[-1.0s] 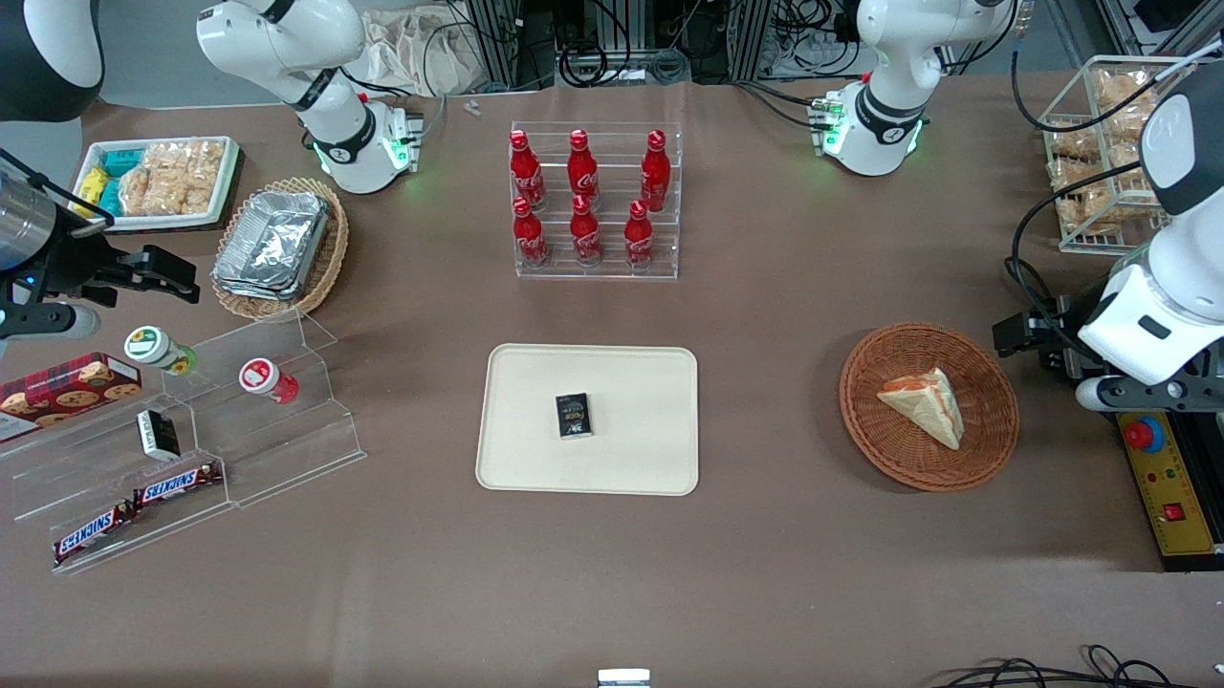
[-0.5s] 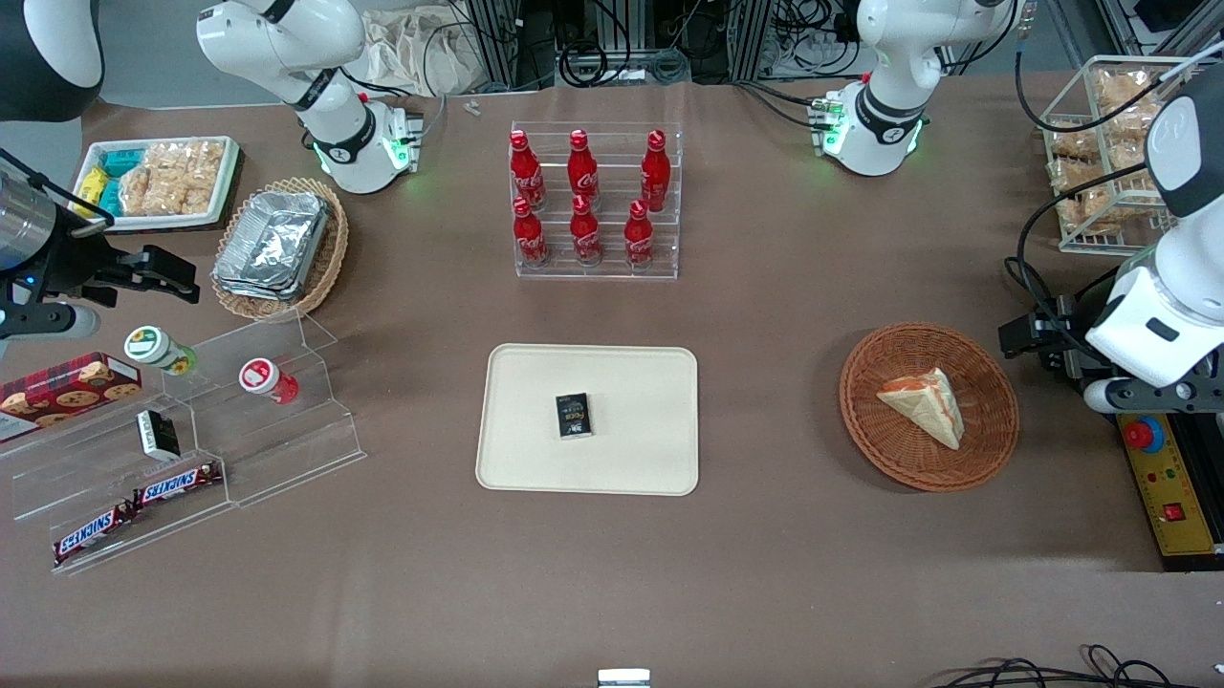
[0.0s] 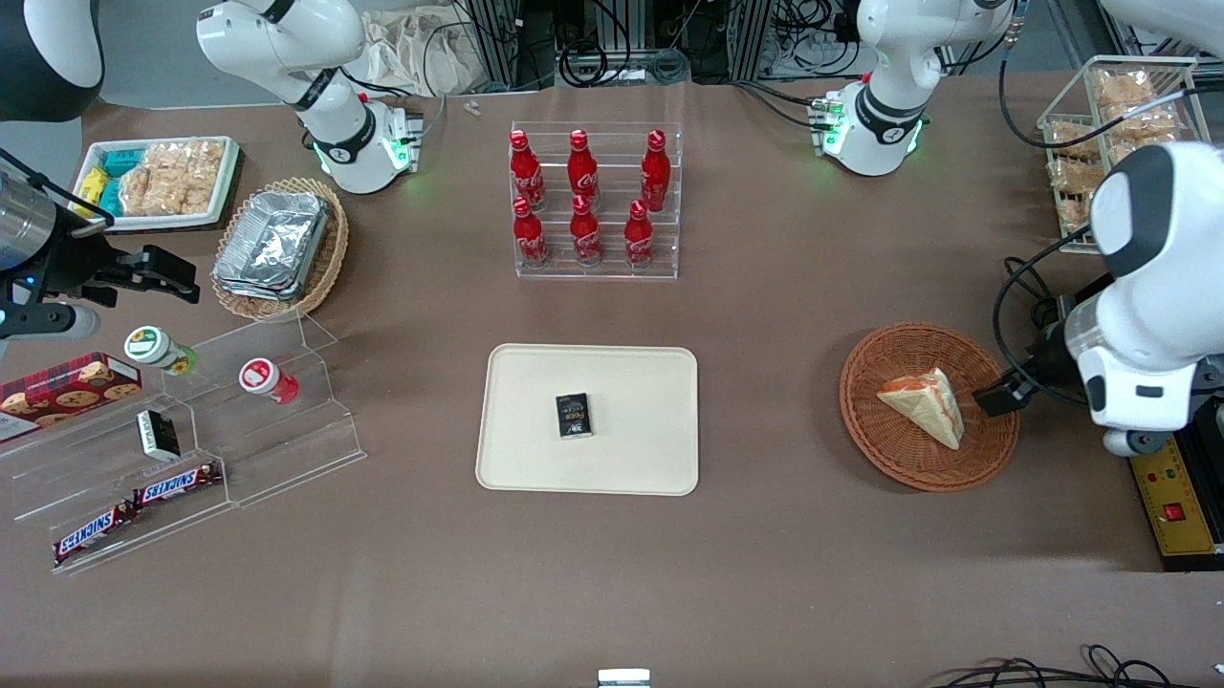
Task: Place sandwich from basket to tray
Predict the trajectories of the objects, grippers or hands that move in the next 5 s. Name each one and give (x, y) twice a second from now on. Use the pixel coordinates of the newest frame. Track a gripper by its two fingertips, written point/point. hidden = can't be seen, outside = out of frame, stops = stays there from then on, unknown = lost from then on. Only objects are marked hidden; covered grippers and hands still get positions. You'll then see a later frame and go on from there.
wrapped triangular sandwich: (926, 405) (926, 405) (926, 405) (926, 405) (924, 409) (920, 403) (917, 397) (802, 436) hidden hidden hidden
gripper: (992, 410)/(1039, 366) (950, 424)/(976, 374) (940, 419)/(962, 372) (931, 418)/(950, 373) (927, 423)/(936, 401) (948, 420)/(953, 410) (950, 391)/(959, 381) (805, 429)/(817, 424) (683, 438)/(694, 436) (663, 418)/(674, 417) (664, 424)/(692, 421)

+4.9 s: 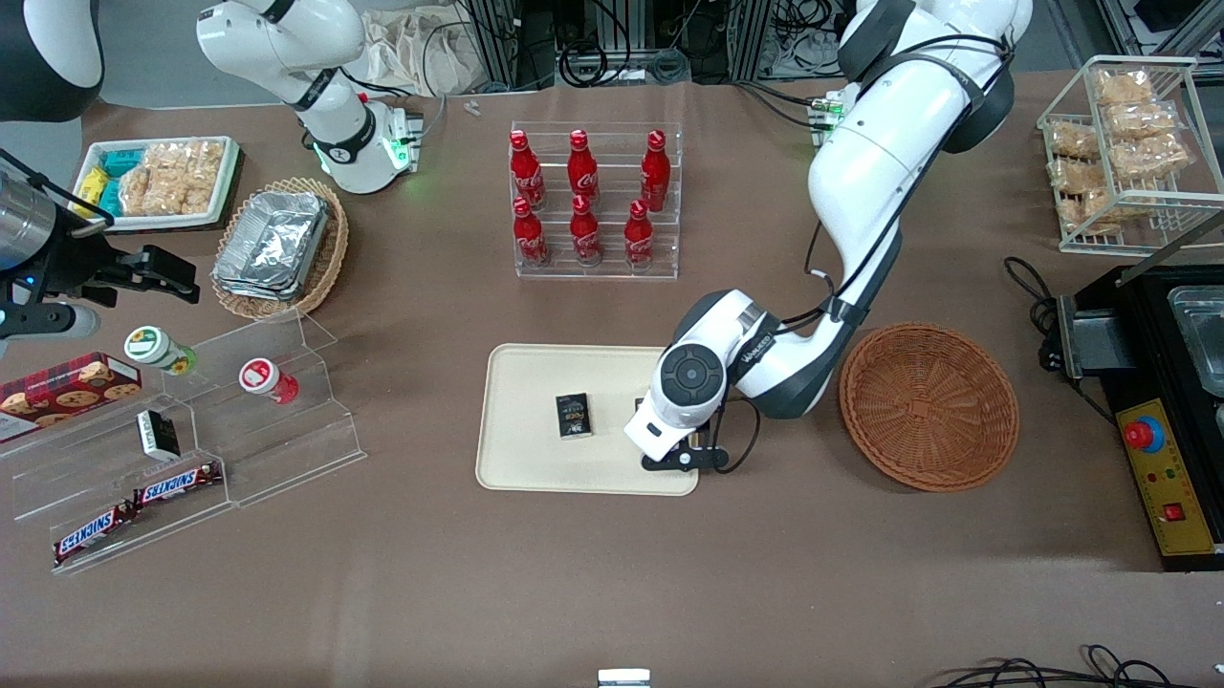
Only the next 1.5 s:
gripper: (667, 421)/(687, 420) (684, 441)/(742, 433) (832, 419)/(899, 397) (921, 355)/(993, 339)

